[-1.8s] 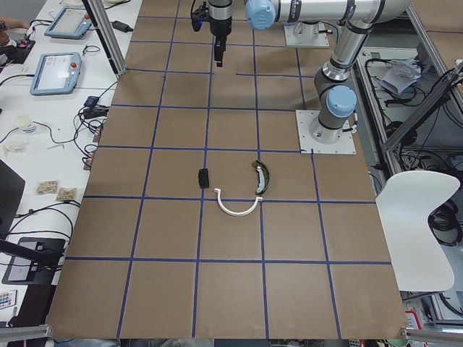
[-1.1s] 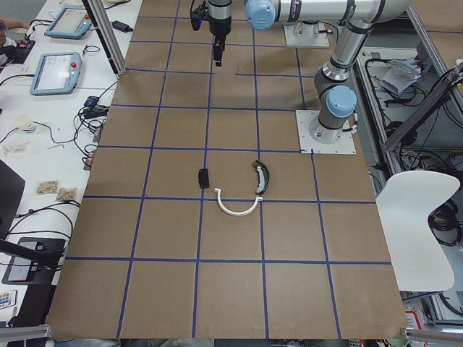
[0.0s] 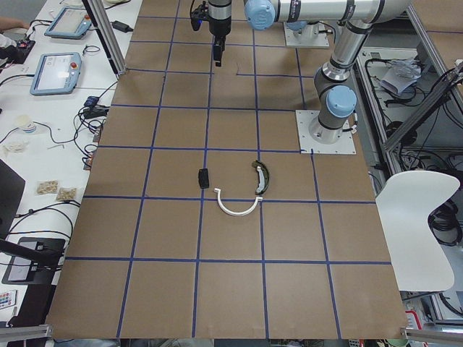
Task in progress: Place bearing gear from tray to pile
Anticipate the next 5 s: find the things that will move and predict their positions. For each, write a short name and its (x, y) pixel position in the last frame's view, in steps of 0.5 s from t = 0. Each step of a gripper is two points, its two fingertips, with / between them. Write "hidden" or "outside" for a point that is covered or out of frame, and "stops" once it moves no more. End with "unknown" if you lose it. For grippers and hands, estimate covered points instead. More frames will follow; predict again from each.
robot's left gripper: (219, 67)/(222, 52) (219, 68)/(222, 53) (218, 66)/(221, 51) (217, 69)/(220, 53) (218, 72)/(221, 57) (219, 75)/(222, 60) (208, 74)/(212, 61) (206, 81)/(211, 69) (209, 84)/(214, 73) (210, 84)/(215, 75) (212, 85)/(216, 79)
robot's right gripper: outside outside (206, 18)/(206, 15) (208, 54)/(208, 51) (209, 60)/(210, 56) (203, 43)/(204, 35) outside outside outside outside outside

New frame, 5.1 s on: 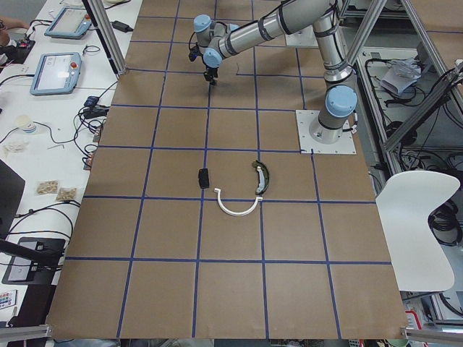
small black bearing gear: (213, 82) (207, 85) (202, 88) (197, 92) (207, 127) (217, 162) (224, 180) (227, 183) stops
robot's left gripper: (212, 86)/(216, 79) (212, 86)/(215, 80) (212, 85)/(213, 82) (199, 94)/(201, 90) (195, 134)/(196, 130) (217, 168)/(218, 164) (229, 182)/(229, 176) (230, 183)/(230, 178) (228, 187)/(229, 172) (212, 168)/(216, 149) (200, 132)/(202, 115)
robot's right gripper: outside outside outside outside outside outside outside outside outside (221, 26)/(219, 24) (222, 55)/(220, 53)

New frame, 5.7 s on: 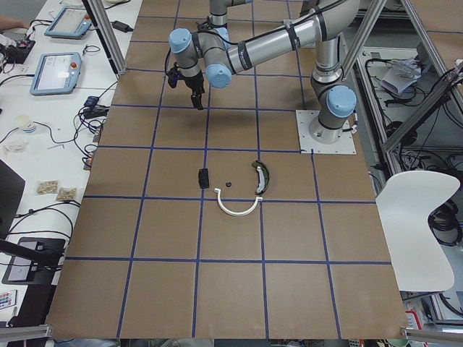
small black bearing gear: hidden hidden hidden (217, 77) (217, 77) (217, 77) (213, 84) (204, 98) (196, 112) (198, 150) (207, 160)
robot's left gripper: (201, 109)/(203, 94) (205, 101)/(208, 86) (207, 96)/(211, 82) (212, 85)/(216, 73) (213, 85)/(218, 73) (214, 86)/(218, 76) (215, 84)/(217, 80) (210, 85)/(212, 82) (198, 114)/(200, 110) (202, 158)/(205, 153) (221, 182)/(222, 177)
robot's right gripper: (221, 62)/(216, 56) (216, 44)/(209, 34) (216, 4)/outside outside outside outside outside outside stops

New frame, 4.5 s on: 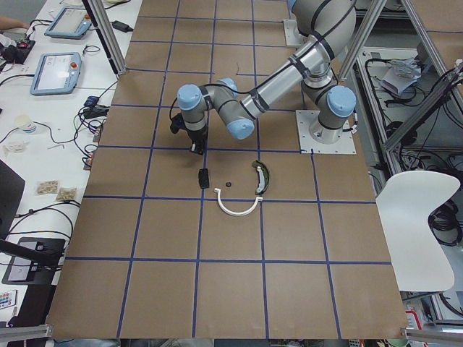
small black bearing gear: (198, 151) (207, 160) (216, 169) (223, 176) (225, 176) stops
robot's left gripper: (203, 159)/(205, 155) (221, 182)/(223, 177) (224, 177)/(225, 172) (225, 176)/(225, 171) (226, 177)/(226, 171) (225, 179)/(227, 162) (208, 156)/(210, 136) (201, 96)/(205, 79) (213, 68)/(215, 53) (219, 63)/(221, 50) (220, 64)/(221, 50)

